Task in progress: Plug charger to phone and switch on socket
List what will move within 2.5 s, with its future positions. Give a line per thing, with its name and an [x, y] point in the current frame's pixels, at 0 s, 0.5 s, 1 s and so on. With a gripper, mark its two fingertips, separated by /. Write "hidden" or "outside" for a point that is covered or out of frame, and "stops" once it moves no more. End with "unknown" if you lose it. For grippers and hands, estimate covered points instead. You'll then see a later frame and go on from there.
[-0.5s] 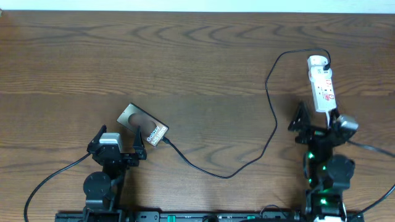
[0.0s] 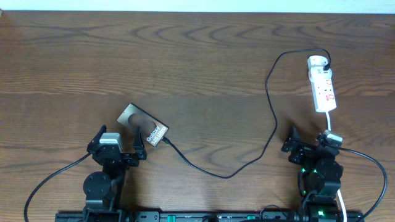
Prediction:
robot's right gripper: [293, 127]/[322, 136] [297, 125]/[331, 130] stops

